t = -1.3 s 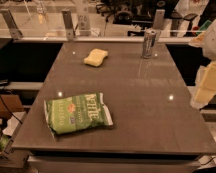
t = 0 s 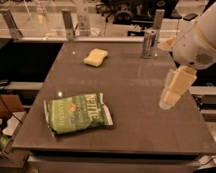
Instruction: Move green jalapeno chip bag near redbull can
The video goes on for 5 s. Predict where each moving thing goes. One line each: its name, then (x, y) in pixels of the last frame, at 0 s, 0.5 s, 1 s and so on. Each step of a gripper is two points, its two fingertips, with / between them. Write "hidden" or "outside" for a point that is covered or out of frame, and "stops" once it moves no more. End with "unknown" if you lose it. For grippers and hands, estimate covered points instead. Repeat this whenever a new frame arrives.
green jalapeno chip bag: (77, 114) (77, 114) (77, 114) (77, 114) (77, 114) (77, 114) (77, 114) (77, 114) (77, 116) (91, 106) (108, 94)
robot gripper with yellow fingers: (165, 106)/(158, 46) (142, 113)/(138, 53) (125, 120)/(123, 62) (112, 128)/(111, 70) (101, 132)/(100, 75) (93, 131)/(94, 76) (88, 132)/(89, 81) (84, 132)/(84, 88) (83, 127)/(83, 97) (95, 109)/(95, 93) (112, 95)/(114, 84)

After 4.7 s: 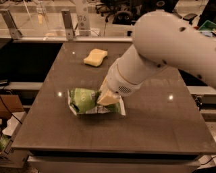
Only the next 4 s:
green jalapeno chip bag: (95, 102) (114, 90) (132, 78) (141, 69) (148, 63) (152, 61) (153, 61) (155, 62) (156, 64)
robot gripper with yellow fingers: (99, 103)/(100, 92) (119, 91)/(121, 80) (136, 78)/(139, 68) (145, 69)/(148, 60) (152, 64)/(154, 55) (156, 62)/(158, 53) (158, 62)/(160, 53) (159, 64)/(160, 52) (158, 70)/(160, 50)

